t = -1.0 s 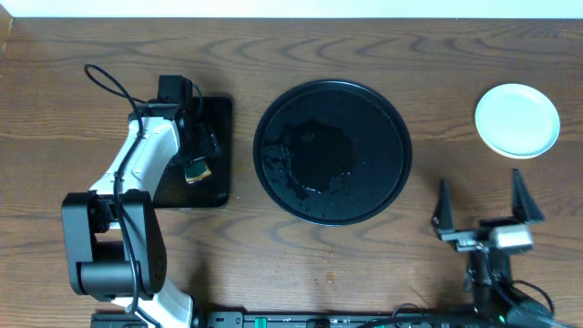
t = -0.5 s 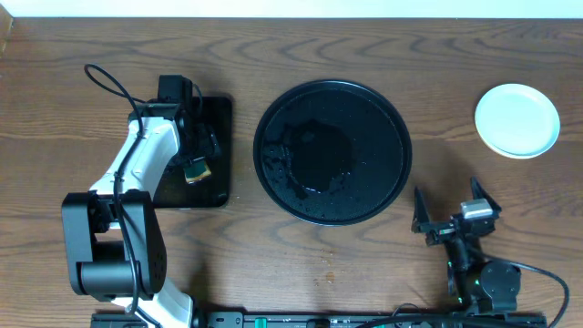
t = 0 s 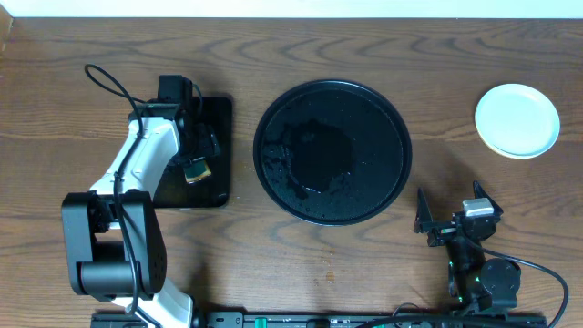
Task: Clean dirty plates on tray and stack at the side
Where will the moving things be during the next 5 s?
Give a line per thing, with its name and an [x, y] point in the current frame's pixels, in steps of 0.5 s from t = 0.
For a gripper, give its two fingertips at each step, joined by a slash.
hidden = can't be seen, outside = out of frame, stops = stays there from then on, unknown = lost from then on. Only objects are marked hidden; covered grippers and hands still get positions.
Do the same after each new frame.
robot's left gripper: [174, 161]/[208, 150] [174, 161]/[208, 150] [172, 158]/[207, 147] [129, 129]/[173, 111] [126, 199]/[170, 184] [126, 181]/[165, 171] [141, 178]/[175, 170] [161, 187]/[201, 182] [164, 185]/[206, 185] stops

